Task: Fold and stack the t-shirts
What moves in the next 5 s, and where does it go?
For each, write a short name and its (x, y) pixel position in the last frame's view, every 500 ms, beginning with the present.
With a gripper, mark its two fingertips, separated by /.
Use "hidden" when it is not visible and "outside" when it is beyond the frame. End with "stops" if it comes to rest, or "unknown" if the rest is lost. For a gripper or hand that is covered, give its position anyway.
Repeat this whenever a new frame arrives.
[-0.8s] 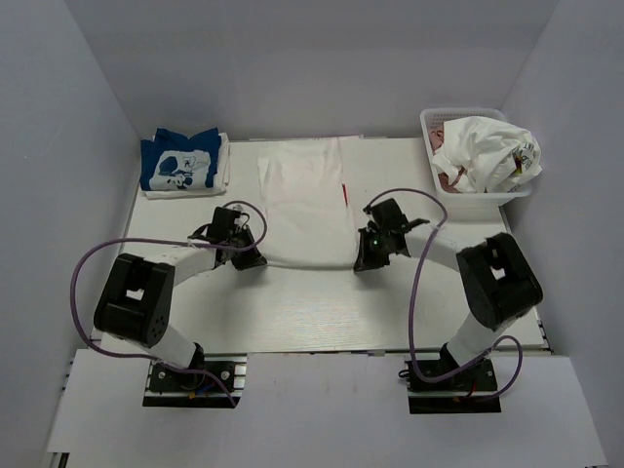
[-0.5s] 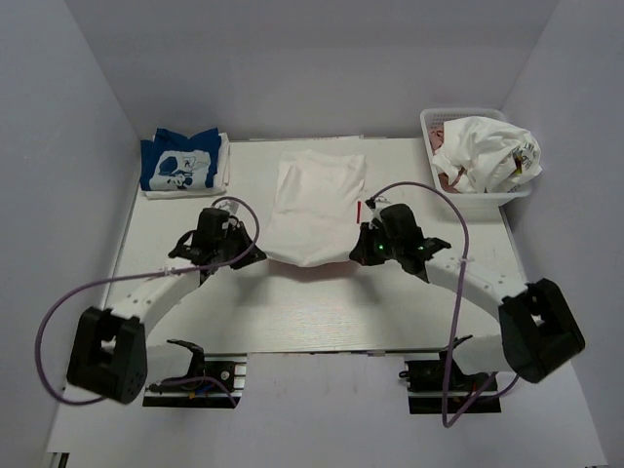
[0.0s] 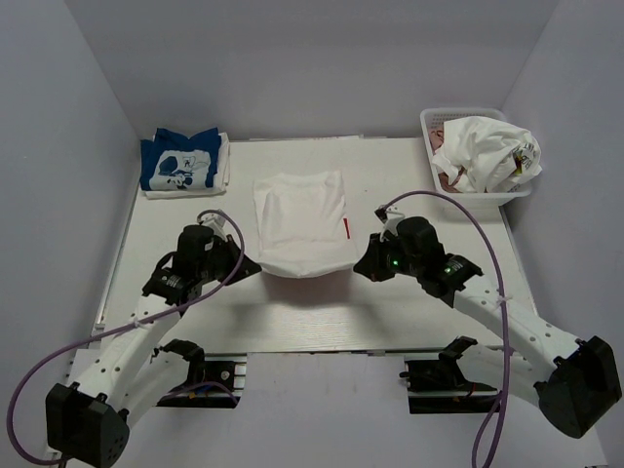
white t-shirt with red Coca-Cola print: (303, 225) (304, 216) (306, 211) (304, 207) (304, 206) (304, 207) (306, 206) (305, 204) (290, 198) (259, 181) (227, 158)
robot's left gripper: (260, 267)/(260, 267) (258, 228)/(258, 228) (257, 193)/(257, 193) (255, 179)/(255, 179) (243, 180)/(270, 169) (243, 214)/(270, 204) (251, 216)/(274, 208) (270, 216)/(275, 214) (253, 202)/(253, 202) (224, 164)/(224, 164) (192, 132)/(192, 132)
robot's right gripper: (355, 266)/(355, 266) (354, 225)/(354, 225) (354, 187)/(354, 187) (345, 169)/(345, 169) (327, 165)/(350, 169) (321, 184)/(343, 182) (313, 195)/(334, 197) (314, 190)/(335, 192) (330, 193)/(353, 191) (351, 228)/(376, 227) (357, 238)/(383, 238)

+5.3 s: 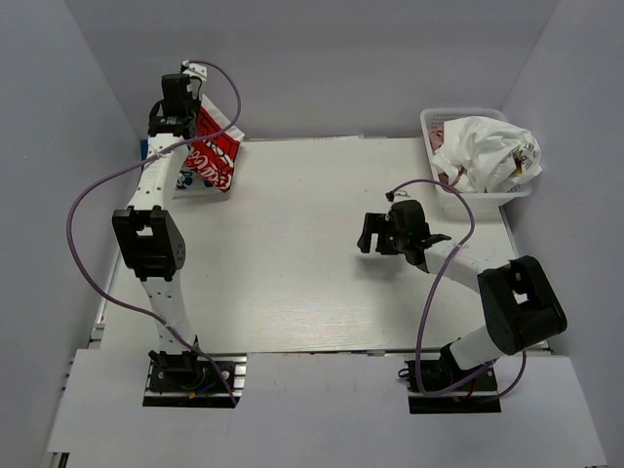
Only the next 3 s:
white t-shirt with red Coca-Cola print: (210, 146) (208, 145) (205, 142) (195, 144) (183, 157) stops
robot's left gripper: (179, 117)/(179, 117) (176, 119)/(177, 119) (173, 113)/(174, 114) (153, 117)/(154, 117) (132, 145)/(161, 146) (131, 143)/(165, 139) (210, 202)/(243, 195)
robot's right gripper: (360, 242)/(386, 242) (360, 242)/(386, 242) (356, 238)/(382, 238) (352, 230)/(378, 231) (352, 228)/(378, 229) (356, 219)/(383, 219) (372, 246)/(399, 246)

